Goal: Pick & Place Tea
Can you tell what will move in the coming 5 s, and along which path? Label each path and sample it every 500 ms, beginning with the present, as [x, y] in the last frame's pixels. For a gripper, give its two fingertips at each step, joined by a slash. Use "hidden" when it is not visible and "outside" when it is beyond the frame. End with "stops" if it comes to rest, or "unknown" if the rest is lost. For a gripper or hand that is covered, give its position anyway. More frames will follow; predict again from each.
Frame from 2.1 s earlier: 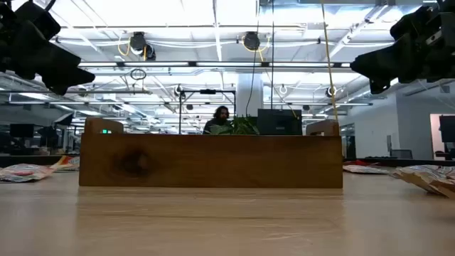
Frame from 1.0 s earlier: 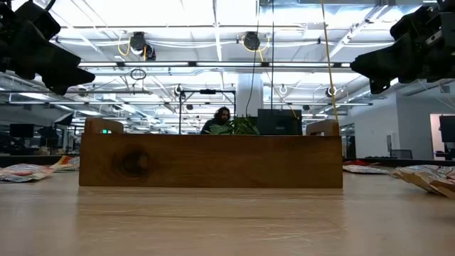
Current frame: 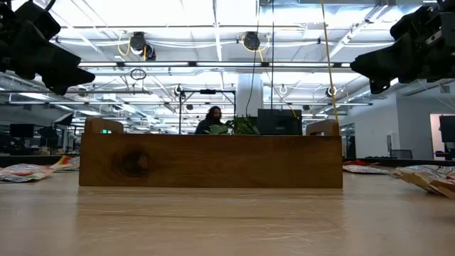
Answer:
robot's left gripper: [96, 76]/[82, 62] [96, 76]/[82, 62] [96, 76]/[82, 62] [96, 76]/[82, 62] [96, 76]/[82, 62] [103, 74]/[100, 79] [104, 49]/[104, 36] [103, 47]/[104, 29] [94, 101]/[108, 94] [79, 150]/[98, 151] [77, 170]/[97, 172]

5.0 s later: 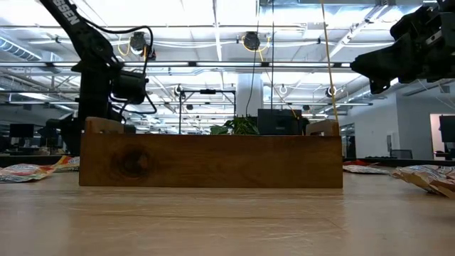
wooden box: [211, 158] [211, 158] [211, 158] [211, 158] [210, 158] [200, 158] [194, 158] stops
yellow mango tea packet: hidden hidden hidden [160, 94] [156, 124] [143, 131] [141, 138] [142, 149] [142, 149] [142, 150] hidden
robot's left gripper: [77, 170]/[97, 172] [87, 172]/[93, 173] [129, 130]/[130, 130] [166, 89]/[165, 90] [174, 133]/[173, 135] [153, 137]/[151, 141] [147, 135]/[138, 145] [157, 95]/[148, 102] [146, 119]/[140, 123] [143, 130]/[134, 132] [139, 148]/[132, 149]

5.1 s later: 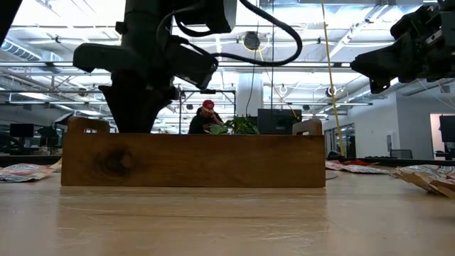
wooden box: [193, 158] [199, 157] [204, 156] [207, 157] stops
yellow mango tea packet: hidden hidden [148, 144] [150, 147] [151, 145] [152, 130] [154, 110] [151, 125] [150, 134] [154, 141] [155, 145]
robot's left gripper: [137, 149]/[130, 151] [142, 142]/[139, 143] [148, 136]/[146, 136] [152, 136]/[147, 136] [149, 136]/[149, 136] [159, 106]/[159, 106] [154, 97]/[154, 97] [148, 116]/[148, 116] [151, 120]/[151, 121] [154, 119]/[151, 123] [146, 76]/[142, 83]

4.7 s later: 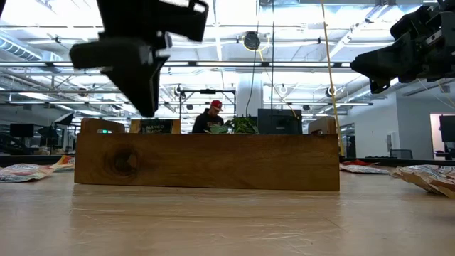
robot's left gripper: [155, 112]/[151, 118] [132, 65]/[130, 69] [92, 124]/[99, 119] [62, 152]/[71, 151] [62, 157]/[72, 156] [63, 173]/[71, 172] [107, 152]/[113, 149] [109, 150]/[116, 147] [133, 120]/[140, 114] [128, 93]/[128, 98] [115, 141]/[118, 145]

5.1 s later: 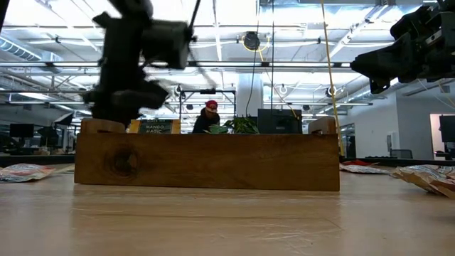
yellow mango tea packet: [76, 168] [76, 168] [75, 167] [71, 166] [67, 164] [65, 161] [77, 142] [147, 86] [199, 64] [207, 61] [203, 68]
robot's left gripper: [101, 152]/[106, 155] [72, 162]/[81, 171] [84, 155]/[90, 161] [105, 162]/[111, 166] [84, 167]/[90, 171] [72, 172]/[74, 175] [86, 147]/[86, 148] [150, 81]/[150, 82] [203, 49]/[204, 49] [209, 48]/[209, 48] [202, 58]/[202, 58]
robot's right gripper: [353, 79]/[349, 83] [353, 79]/[349, 83] [353, 79]/[349, 83] [353, 79]/[349, 83] [353, 79]/[349, 83] [353, 79]/[349, 83] [353, 79]/[349, 83] [353, 79]/[349, 83] [353, 79]/[349, 83] [355, 40]/[350, 45] [360, 22]/[355, 28]

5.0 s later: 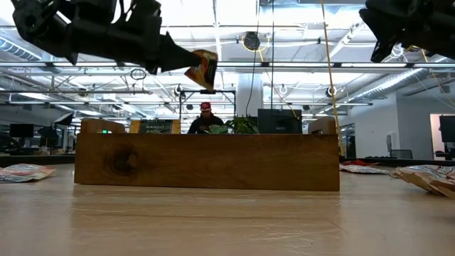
yellow mango tea packet: [203, 69] [203, 59] [203, 65] [204, 69] [204, 72] [205, 76] [219, 77] [235, 77] [252, 78] [254, 79] [251, 77]
robot's left gripper: [201, 59]/[202, 59] [203, 50]/[203, 49] [201, 58]/[201, 57] [201, 63]/[201, 63] [201, 64]/[201, 64] [201, 66]/[201, 65] [202, 68]/[204, 64] [232, 52]/[234, 41] [253, 65]/[256, 51] [258, 64]/[261, 54] [258, 64]/[260, 58]
robot's right gripper: [359, 23]/[355, 28] [318, 77]/[317, 81] [230, 75]/[232, 77] [211, 62]/[216, 68] [204, 72]/[210, 75] [208, 82]/[209, 82] [251, 86]/[251, 86] [267, 85]/[267, 85] [261, 84]/[261, 84] [263, 85]/[263, 85] [259, 82]/[259, 82]

